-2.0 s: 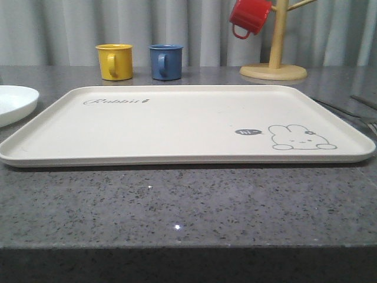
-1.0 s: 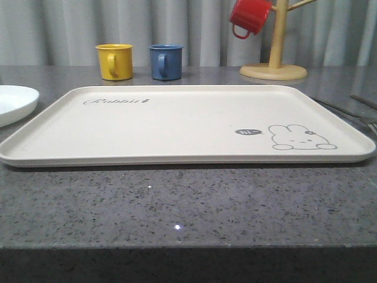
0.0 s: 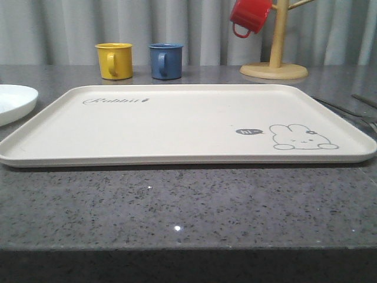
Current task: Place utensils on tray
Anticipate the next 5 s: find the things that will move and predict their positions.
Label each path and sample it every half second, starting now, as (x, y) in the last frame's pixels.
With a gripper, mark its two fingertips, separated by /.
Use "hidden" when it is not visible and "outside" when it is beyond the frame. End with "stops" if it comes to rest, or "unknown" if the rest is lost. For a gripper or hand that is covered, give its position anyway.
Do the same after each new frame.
white plate: (14, 105) (14, 105) (14, 105) (14, 105) (14, 105) (14, 105) (16, 100) (24, 77) (31, 54) (82, 52) (125, 106)
robot's left gripper: outside outside outside outside outside outside outside/(1, 120) outside (37, 51)/(37, 51) (130, 38)/(131, 38) (160, 102)/(161, 103)

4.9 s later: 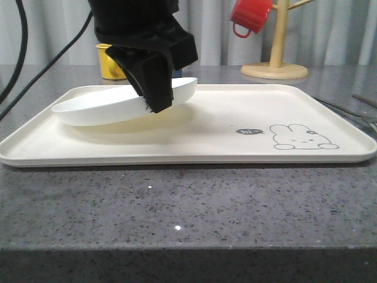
white plate: (125, 103) (125, 114) stops
metal fork: (352, 115) (352, 115) (352, 115) (352, 115) (352, 115) (352, 115) (352, 115) (352, 115) (352, 115) (352, 115) (336, 113)
robot's left gripper: (160, 94)/(160, 94) (160, 96)/(172, 106) (74, 16)/(80, 18) outside outside outside stops
robot's right gripper: outside outside outside outside outside outside outside outside (370, 72)/outside (348, 115)/(376, 115) (357, 114)/(362, 114)

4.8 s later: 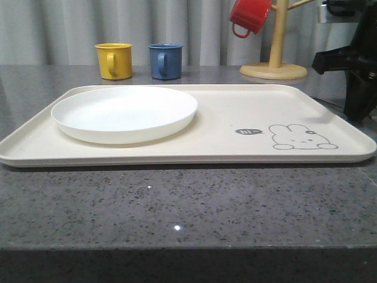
metal fork: (352, 115) (308, 110) (265, 105) (238, 107) (235, 118) (233, 123) stops
pair of metal chopsticks: hidden hidden hidden (365, 102) (365, 102) (365, 102) (365, 102) (365, 102) (363, 73) (337, 62) (289, 101)
robot's right gripper: (356, 114)/(364, 114) (372, 86)/outside (279, 78)/(284, 78) (231, 101)/(236, 102) (224, 110)/(240, 113) (290, 48)/(319, 52) outside outside outside (352, 60)/(364, 62) (281, 95)/(292, 98)

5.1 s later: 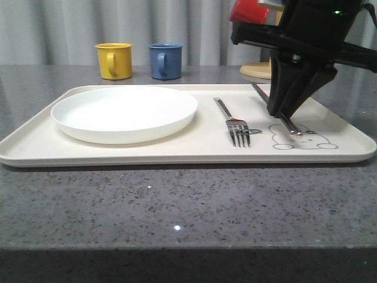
pair of metal chopsticks: (277, 111) (274, 117) (272, 122) stops
metal spoon: hidden hidden hidden hidden hidden hidden (368, 59) (344, 92) (320, 122) stops
robot's right gripper: (277, 104)/(288, 106) (269, 113)/(288, 118) (335, 74)/(371, 78) outside outside outside outside (332, 81)/(338, 82) (310, 108)/(317, 110) (311, 58)/(328, 61) outside

